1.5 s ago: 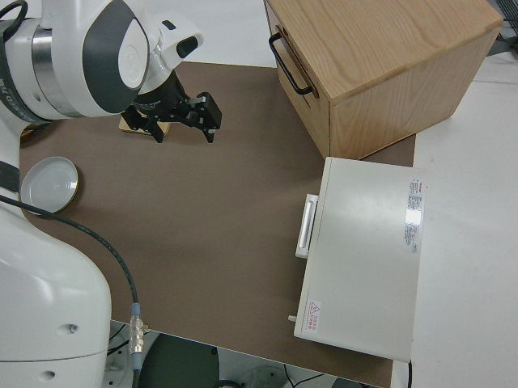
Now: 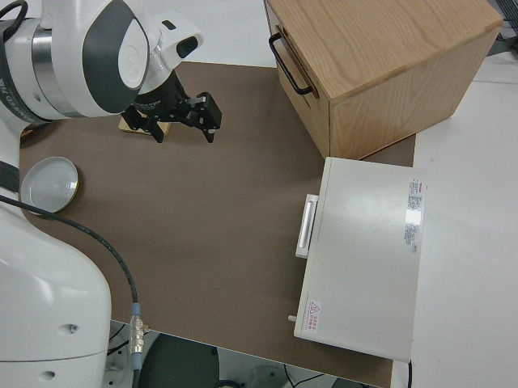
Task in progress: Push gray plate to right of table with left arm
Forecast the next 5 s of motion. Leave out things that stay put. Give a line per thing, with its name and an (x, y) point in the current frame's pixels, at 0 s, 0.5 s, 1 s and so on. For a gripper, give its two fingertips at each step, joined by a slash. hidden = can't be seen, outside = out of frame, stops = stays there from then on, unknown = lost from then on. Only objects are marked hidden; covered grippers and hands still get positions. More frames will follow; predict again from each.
gray plate: (49, 186) (49, 186) (49, 186) (49, 186) (52, 187) (56, 188) (61, 189) (81, 196) (114, 208) (153, 219) (192, 230)
left gripper: outside outside (26, 180)/(5, 179) (31, 185)/(12, 184) (37, 189)/(22, 189) (39, 190)/(29, 190) (41, 191)/(37, 192) (59, 197)/(57, 199) (90, 209)/(88, 211) (128, 222)/(126, 224) (165, 234)/(163, 237)

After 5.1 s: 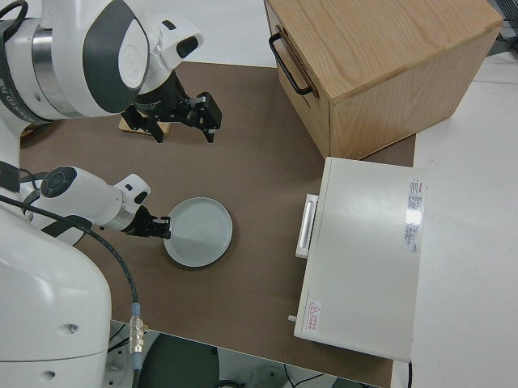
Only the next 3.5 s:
left gripper: (170, 236)/(168, 238) (148, 221)/(136, 222) (126, 207)/(105, 205) (108, 195)/(79, 192) outside outside outside outside

